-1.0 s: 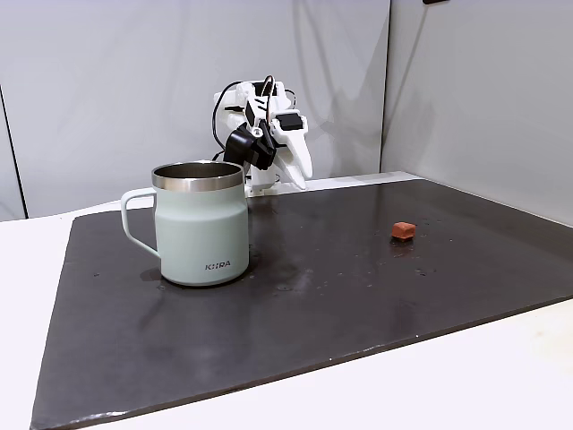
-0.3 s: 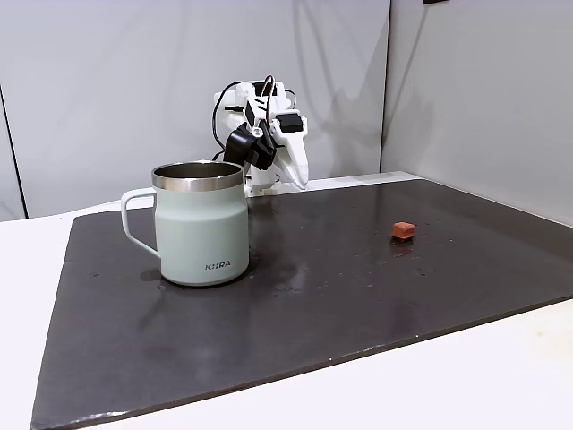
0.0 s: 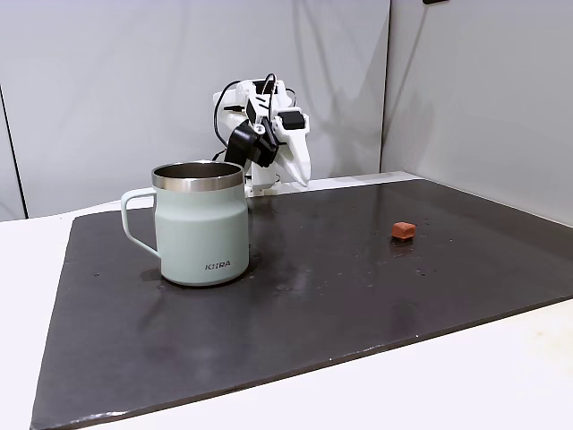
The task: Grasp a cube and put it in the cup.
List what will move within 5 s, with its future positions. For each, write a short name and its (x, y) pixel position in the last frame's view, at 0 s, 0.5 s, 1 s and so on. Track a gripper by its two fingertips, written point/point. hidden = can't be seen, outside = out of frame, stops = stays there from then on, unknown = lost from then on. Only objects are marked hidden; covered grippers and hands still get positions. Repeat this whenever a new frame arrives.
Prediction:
small red cube: (403, 231) (403, 231) (403, 231) (403, 231) (403, 231) (403, 231) (403, 231) (403, 231) (399, 231) (405, 202) (401, 154)
gripper: (306, 184)/(306, 184) (333, 146)/(333, 146) (364, 174)/(364, 174) (400, 191)/(400, 191) (404, 199)/(404, 199) (400, 208)/(422, 210) (397, 224)/(419, 229) (396, 237)/(416, 244) (396, 235)/(403, 238) (397, 226)/(403, 228) (406, 143)/(412, 140)

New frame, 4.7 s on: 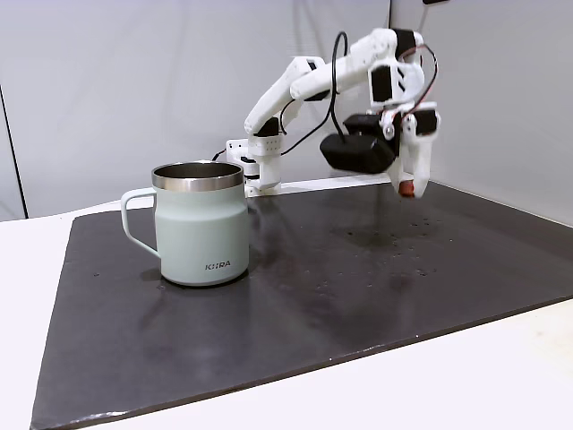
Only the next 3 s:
small red cube: (409, 188) (396, 131) (317, 101) (212, 101) (186, 139) hidden hidden
gripper: (406, 198)/(412, 198) (398, 125)/(403, 122) (321, 105)/(322, 100) (201, 117)/(198, 112) (182, 151)/(178, 148) (183, 152)/(166, 137) (187, 156)/(172, 142)

